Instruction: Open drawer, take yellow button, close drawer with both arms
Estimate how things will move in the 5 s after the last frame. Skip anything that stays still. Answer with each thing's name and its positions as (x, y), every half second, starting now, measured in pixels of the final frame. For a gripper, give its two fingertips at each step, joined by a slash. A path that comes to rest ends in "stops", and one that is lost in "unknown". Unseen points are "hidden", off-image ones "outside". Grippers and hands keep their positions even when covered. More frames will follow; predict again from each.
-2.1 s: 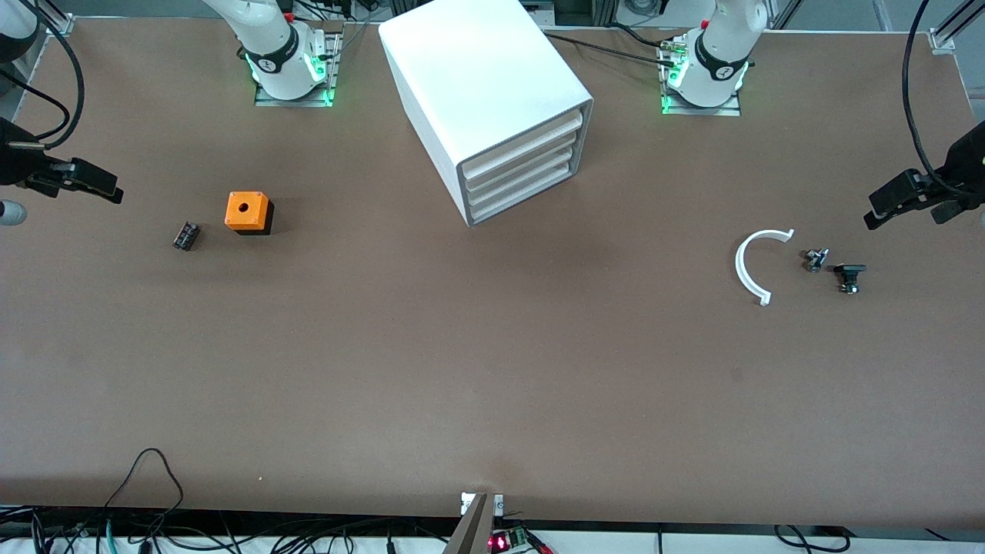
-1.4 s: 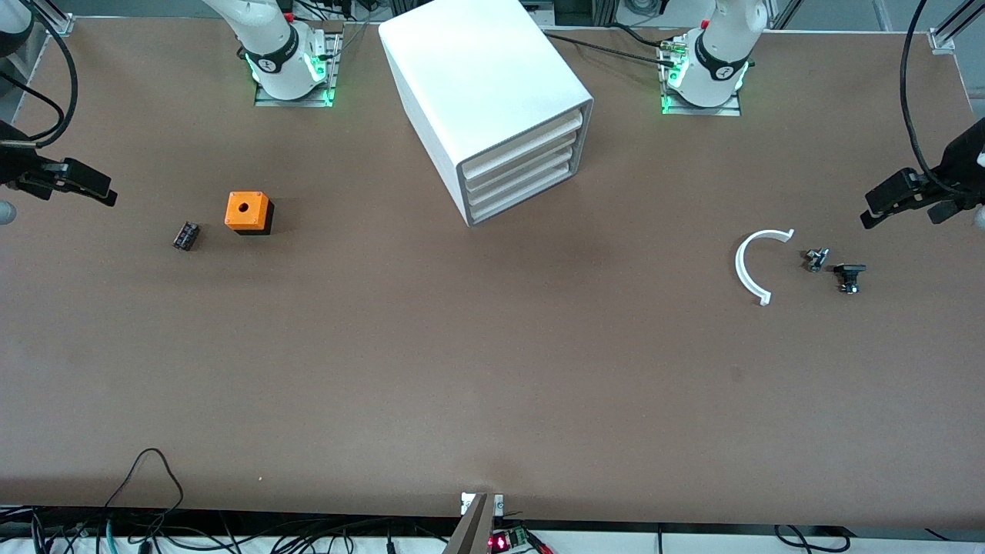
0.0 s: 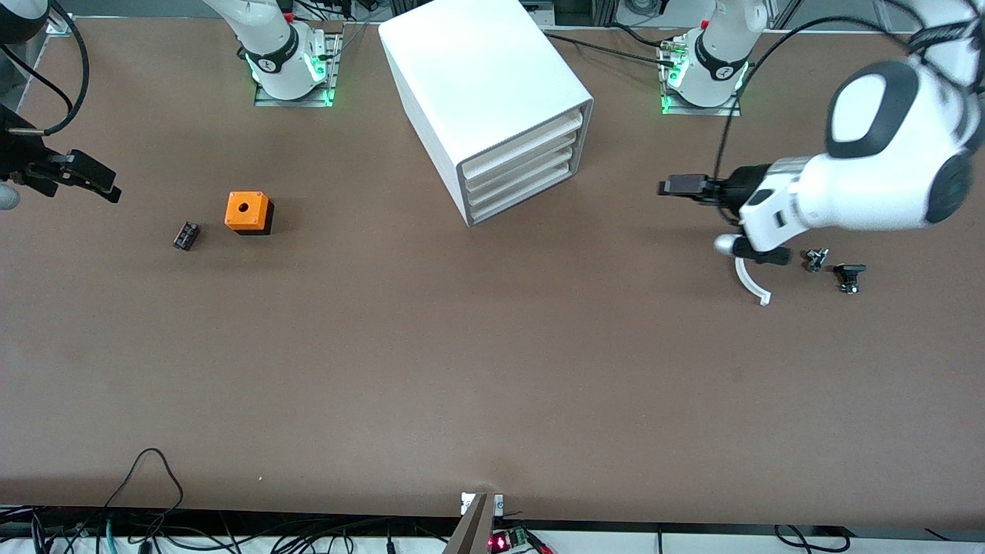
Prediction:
white drawer: (497, 97) (497, 97) (497, 97) (498, 99) (514, 126) (548, 179) stops
robot's left gripper: (660, 188)/(699, 198) (569, 174)/(589, 184) (548, 144)/(566, 157) (532, 127)/(548, 138) (551, 161)/(555, 164) (587, 213)/(593, 217) (662, 230)/(689, 249) (785, 229)/(839, 253) (838, 191)/(904, 203) stops
robot's right gripper: (56, 192)/(115, 198) (57, 192)/(115, 198) (56, 192)/(115, 197) (57, 191)/(115, 197) (57, 191)/(116, 197) (62, 194)/(120, 199) (93, 212)/(149, 213) (209, 262)/(263, 249) (396, 265)/(441, 228) (487, 257)/(507, 207) (532, 228)/(538, 182)

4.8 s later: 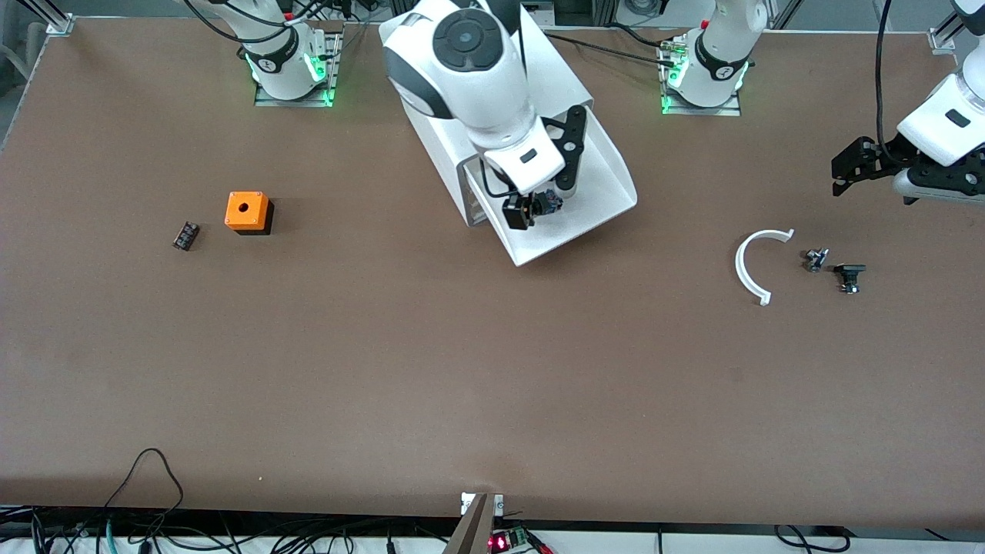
white drawer: (549, 183) (549, 183) (549, 183) (549, 183) (549, 183) (549, 183) (549, 183) (549, 183) (537, 162) (512, 122) (497, 97)
yellow button with black body: (539, 205) (539, 205) (539, 205) (540, 204) (537, 205) (521, 210) hidden (285, 299) (277, 296) (262, 290) (252, 286)
robot's left gripper: (837, 192)/(902, 200) (838, 192)/(903, 200) (837, 192)/(902, 200) (831, 194)/(895, 203) (828, 193)/(893, 203) (841, 191)/(907, 198) (777, 207)/(834, 207) (648, 254)/(693, 247) (582, 229)/(625, 221) (537, 174)/(580, 175) (536, 165)/(579, 167)
robot's right gripper: (527, 224)/(537, 176) (534, 238)/(536, 193) (546, 231)/(543, 189) (539, 230)/(535, 197) (546, 212)/(542, 194) (540, 218)/(538, 200) (460, 259)/(471, 239) (315, 308)/(335, 297) (246, 300)/(266, 299) (237, 299)/(254, 297) (244, 292)/(261, 289)

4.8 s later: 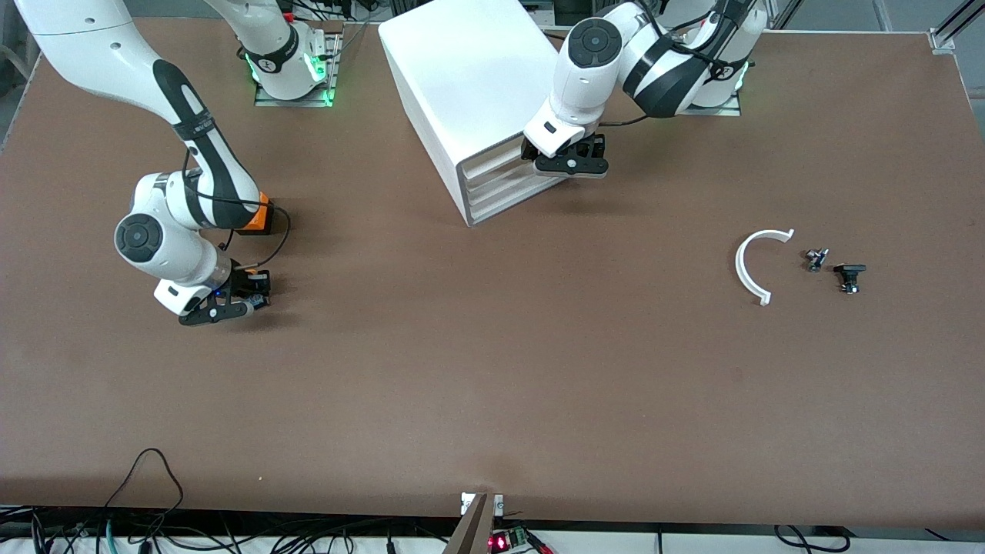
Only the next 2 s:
robot's left gripper: (535, 164)/(578, 166) (578, 210)/(622, 204) (746, 239)/(799, 238) (831, 197)/(895, 199) (831, 198)/(894, 200)
robot's right gripper: (245, 295)/(262, 292) (228, 292)/(261, 288) (207, 281)/(254, 285) (132, 243)/(188, 255) (14, 218)/(75, 235)

